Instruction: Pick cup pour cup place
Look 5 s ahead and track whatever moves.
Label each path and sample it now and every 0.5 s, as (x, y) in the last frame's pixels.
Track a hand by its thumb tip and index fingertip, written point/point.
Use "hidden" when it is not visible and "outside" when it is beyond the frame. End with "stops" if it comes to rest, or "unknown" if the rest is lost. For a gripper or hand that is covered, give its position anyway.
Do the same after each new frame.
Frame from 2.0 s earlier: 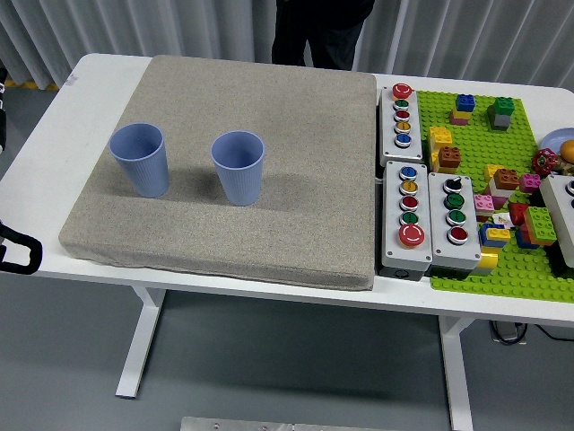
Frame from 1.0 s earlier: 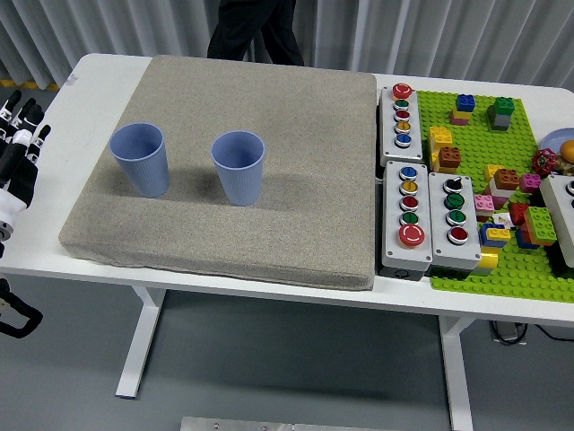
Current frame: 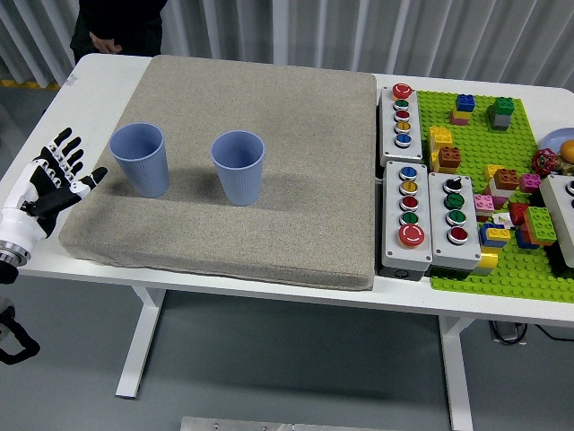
white and black robot hand: (105, 169)/(69, 129) (116, 171)/(85, 136) (132, 184)/(97, 140) (147, 188)/(110, 147) (150, 180)/(115, 139) (159, 173)/(121, 139) (162, 166)/(124, 136) (162, 166)/(126, 138) (162, 168)/(128, 141) stops

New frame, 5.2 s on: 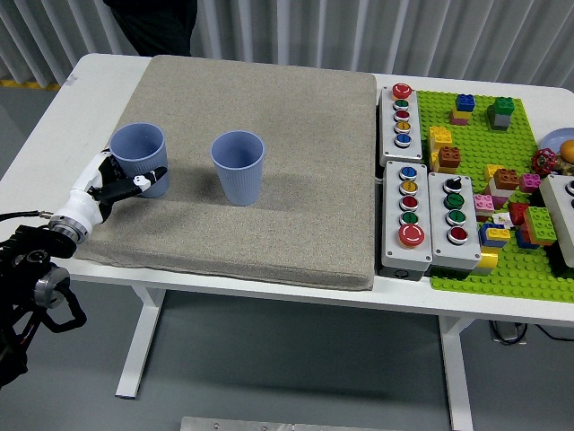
blue ribbed plastic cup: (141, 159) (141, 159) (148, 160) (146, 156) (140, 146) (144, 130) (159, 109) (170, 102) (176, 104) (188, 107) (194, 113)
white and black robot hand: (166, 169)/(132, 142) (166, 169)/(132, 143) (172, 170)/(139, 142) (171, 163)/(136, 136) (165, 153)/(129, 126) (169, 146)/(136, 107) (182, 136)/(156, 85) (190, 133)/(172, 76) (194, 136)/(183, 77) (204, 139)/(196, 80) (208, 145)/(204, 86)

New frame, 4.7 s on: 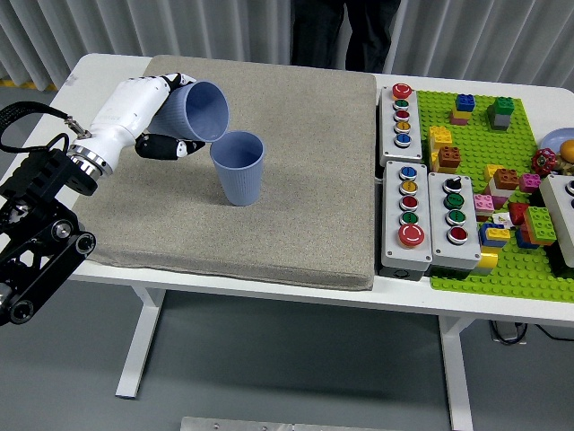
blue ribbed plastic cup: (190, 110) (196, 115) (203, 117) (202, 120) (201, 123) (200, 122) (204, 118) (207, 116) (207, 112) (207, 114) (191, 85)
white and black robot hand: (205, 142)/(199, 84) (209, 146)/(207, 88) (212, 145)/(215, 89) (209, 148)/(216, 93) (206, 149)/(215, 96) (205, 148)/(215, 96) (206, 142)/(219, 91) (208, 140)/(222, 88) (208, 137)/(222, 84) (208, 139)/(222, 86) (204, 115)/(199, 56)

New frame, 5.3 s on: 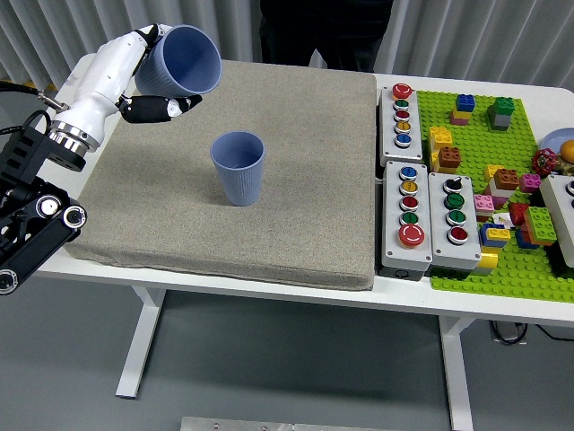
blue ribbed plastic cup: (178, 62) (129, 54) (117, 81) (122, 129) (126, 149) (134, 156) (136, 163) (139, 163) stops
white and black robot hand: (201, 97)/(183, 32) (164, 71)/(115, 36) (152, 97)/(104, 63) (153, 138)/(111, 111) (155, 154)/(114, 131) (163, 158)/(121, 138) (165, 165)/(124, 145) (168, 166)/(127, 145) (169, 167)/(127, 147) (169, 164)/(125, 146) (171, 163)/(123, 142)

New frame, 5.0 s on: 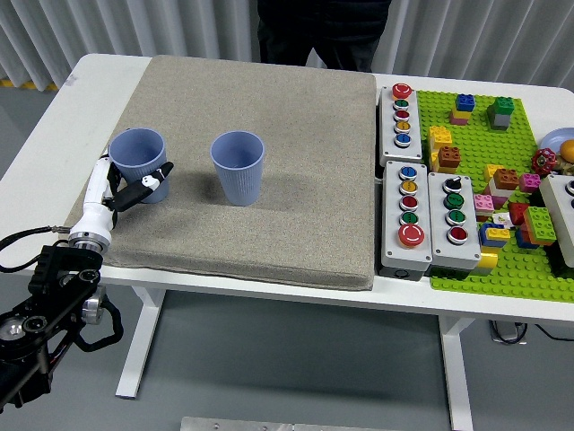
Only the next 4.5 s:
white and black robot hand: (171, 163)/(123, 142) (165, 172)/(115, 143) (144, 177)/(97, 138) (78, 107)/(36, 71) outside outside outside outside outside outside

